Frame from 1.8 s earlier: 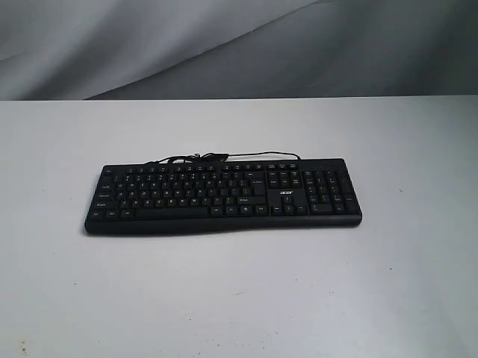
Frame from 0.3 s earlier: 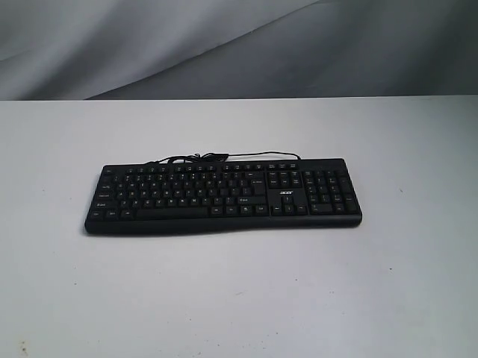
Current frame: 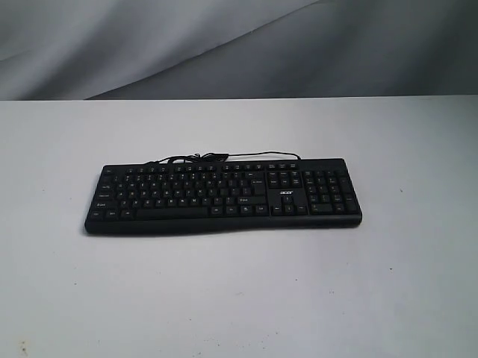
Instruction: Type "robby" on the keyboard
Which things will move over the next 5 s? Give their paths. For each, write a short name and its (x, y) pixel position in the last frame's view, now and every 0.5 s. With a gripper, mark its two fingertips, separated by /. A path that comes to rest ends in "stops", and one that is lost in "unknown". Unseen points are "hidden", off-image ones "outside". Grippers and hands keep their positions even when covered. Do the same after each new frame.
robot's right gripper: outside outside (340, 80)/(340, 80) (168, 134)/(168, 134) (149, 174)/(149, 174) (146, 168)/(146, 168) (148, 174)/(148, 174) (146, 174)/(146, 174) (146, 178)/(146, 178) (147, 180)/(147, 180) (148, 175)/(148, 175)

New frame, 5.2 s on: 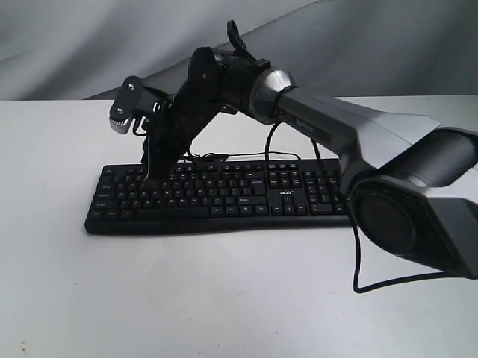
robot's right gripper: (145, 159)/(145, 159) (181, 170)/(181, 170) (201, 158)/(201, 158) (201, 170)/(201, 170) (202, 175)/(202, 175) (203, 179)/(203, 179) (202, 176)/(202, 176) (203, 177)/(203, 177) (200, 166)/(200, 166) (162, 190)/(162, 190) (166, 198)/(166, 198)

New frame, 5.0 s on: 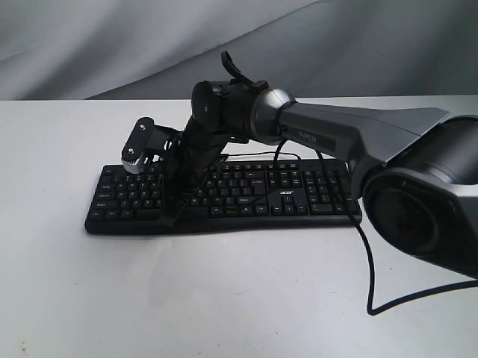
robot's right gripper: (166, 197)/(166, 197) (165, 198)/(165, 198) (162, 185)/(162, 185) (162, 181)/(162, 181) (177, 164)/(177, 164) (174, 169)/(174, 169) (171, 172)/(171, 172) (170, 175)/(170, 175) (171, 179)/(171, 179) (160, 134)/(160, 134) outside

